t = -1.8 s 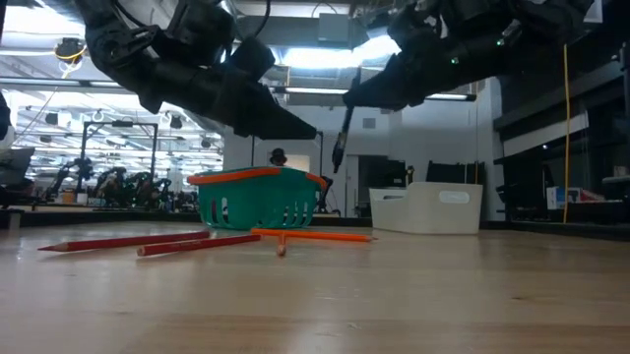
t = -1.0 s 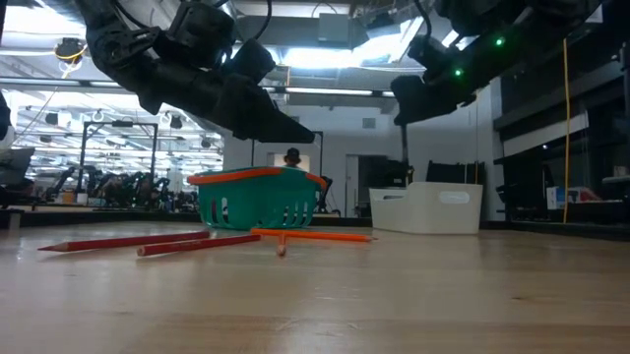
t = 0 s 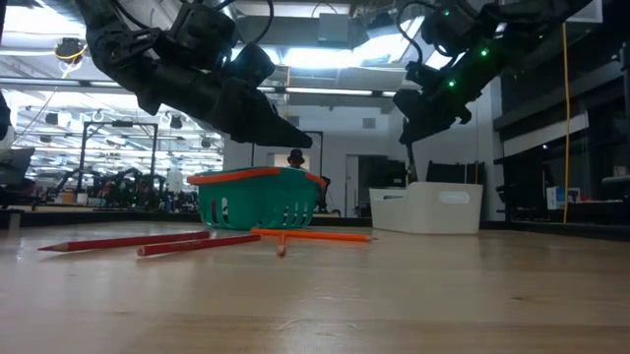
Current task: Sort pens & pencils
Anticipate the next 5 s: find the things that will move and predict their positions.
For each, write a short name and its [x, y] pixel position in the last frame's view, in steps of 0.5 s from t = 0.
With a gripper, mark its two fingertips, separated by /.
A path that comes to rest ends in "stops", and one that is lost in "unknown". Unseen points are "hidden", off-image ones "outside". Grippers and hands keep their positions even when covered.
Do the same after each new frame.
black pen: [411, 158] [418, 167] [425, 176] hidden hidden hidden hidden hidden hidden hidden hidden
robot's left gripper: [312, 145]/[311, 143] [311, 148]/[309, 147] [311, 148]/[309, 147] [310, 148]/[309, 147] [308, 152]/[309, 152] [303, 141]/[303, 140] [253, 125]/[256, 122] [221, 119]/[224, 111] [195, 143]/[197, 141] [146, 191]/[149, 190] [156, 195]/[160, 194]
robot's right gripper: [401, 142]/[404, 142] [417, 143]/[419, 143] [416, 160]/[418, 161] [411, 194]/[413, 195] [400, 189]/[409, 190] [400, 188]/[408, 191] [387, 131]/[391, 137] [404, 110]/[402, 120] [418, 89]/[407, 105] [420, 82]/[408, 98] [420, 83]/[408, 98]

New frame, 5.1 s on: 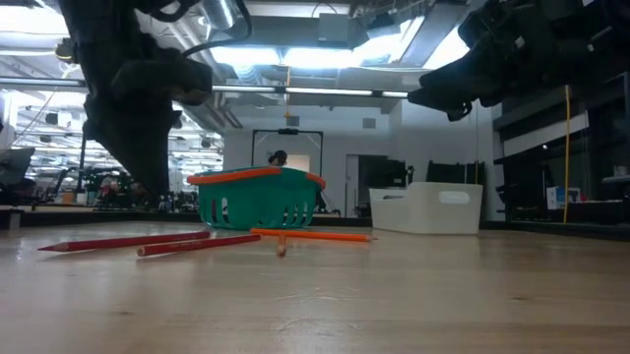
robot's left gripper: [159, 196]/[162, 195] [157, 197]/[165, 195] [154, 208]/[163, 206] [147, 233]/[157, 233] [158, 232]/[168, 231] [150, 233]/[160, 233] [151, 233]/[160, 233] [142, 252]/[151, 254] [133, 257]/[141, 259] [134, 259]/[137, 259] [139, 257]/[140, 257]

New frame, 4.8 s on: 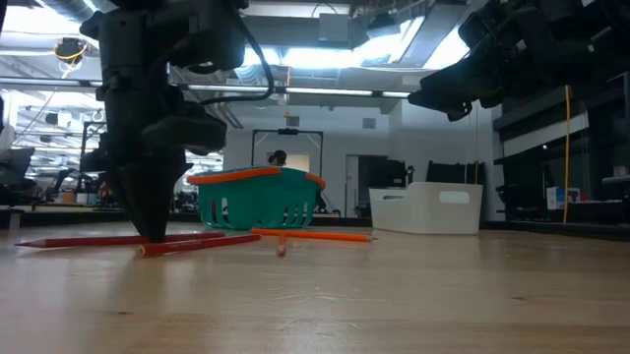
red pencil: [122, 240] [139, 227] [156, 213] [178, 173] [202, 126] [220, 121] [238, 125] [248, 119] [252, 121] [253, 135] [252, 147]
robot's left gripper: [136, 258]/[137, 259] [152, 238]/[153, 238] [176, 214]/[176, 214] [215, 146]/[216, 146] [220, 103]/[221, 103] [226, 122]/[226, 122] [246, 122]/[247, 122] [255, 112]/[256, 112] [257, 118]/[258, 118] [258, 129]/[259, 129] [257, 147]/[258, 147]
robot's right gripper: [421, 85]/[408, 99] [422, 91]/[410, 104] [424, 96]/[411, 110] [425, 99]/[412, 112] [426, 100]/[413, 113] [426, 100]/[413, 113] [426, 100]/[413, 113] [429, 107]/[415, 119] [429, 108]/[415, 121] [426, 112]/[414, 123] [425, 114]/[414, 125]

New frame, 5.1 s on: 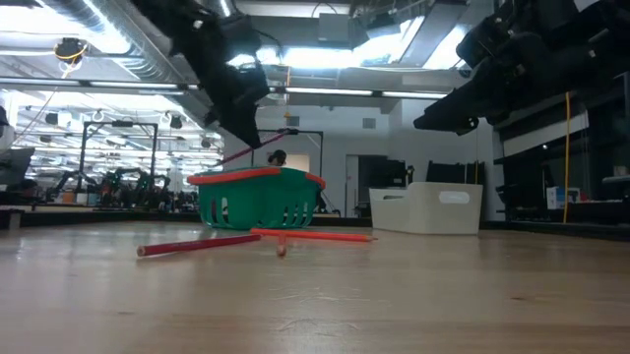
red pencil: [251, 148] [248, 170] hidden hidden [292, 223] stops
robot's left gripper: [257, 148]/[258, 148] [262, 177]/[262, 177] [251, 181]/[252, 181] [253, 180]/[255, 180] [258, 177]/[259, 178] [272, 143]/[272, 142] [305, 118]/[302, 114] [308, 150]/[302, 149] [313, 187]/[307, 187] [320, 187]/[313, 188] [315, 195]/[309, 196]
robot's right gripper: [425, 115]/[414, 125] [425, 115]/[414, 125] [426, 118]/[415, 128] [427, 120]/[416, 129] [421, 132]/[415, 136] [409, 107]/[403, 111] [407, 104]/[402, 107] [412, 107]/[404, 111] [416, 111]/[407, 115] stops

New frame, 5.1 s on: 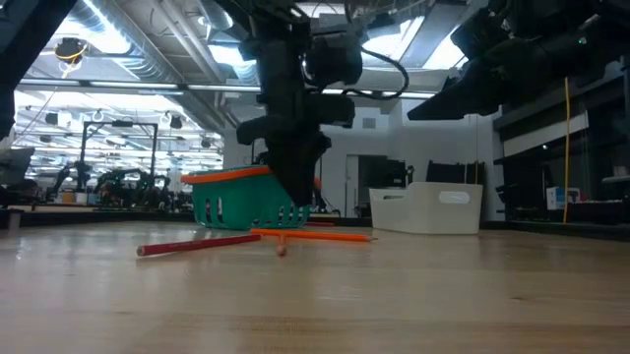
orange pencil: [313, 235] [313, 235] [313, 235] [313, 235] [312, 235] [312, 235] [314, 229] [325, 217] [339, 232] stops
robot's left gripper: [308, 204]/[301, 205] [305, 215]/[299, 215] [306, 216]/[300, 216] [295, 232]/[289, 233] [293, 240]/[286, 242] [286, 252]/[286, 252] [292, 246]/[292, 246] [304, 196]/[304, 196] [313, 176]/[313, 176] [322, 191]/[319, 193] [319, 187]/[315, 189]

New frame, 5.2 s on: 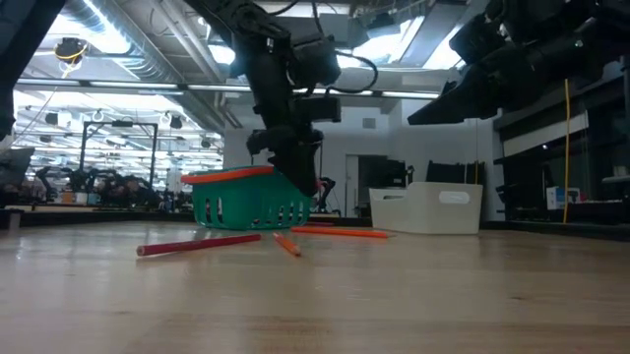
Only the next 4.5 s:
robot's left gripper: [315, 193]/[312, 195] [320, 202]/[317, 203] [337, 195]/[333, 197] [336, 217]/[330, 219] [333, 222]/[327, 225] [328, 236]/[323, 238] [326, 240]/[322, 241] [324, 241]/[324, 241] [326, 235]/[326, 235] [322, 229]/[322, 229]

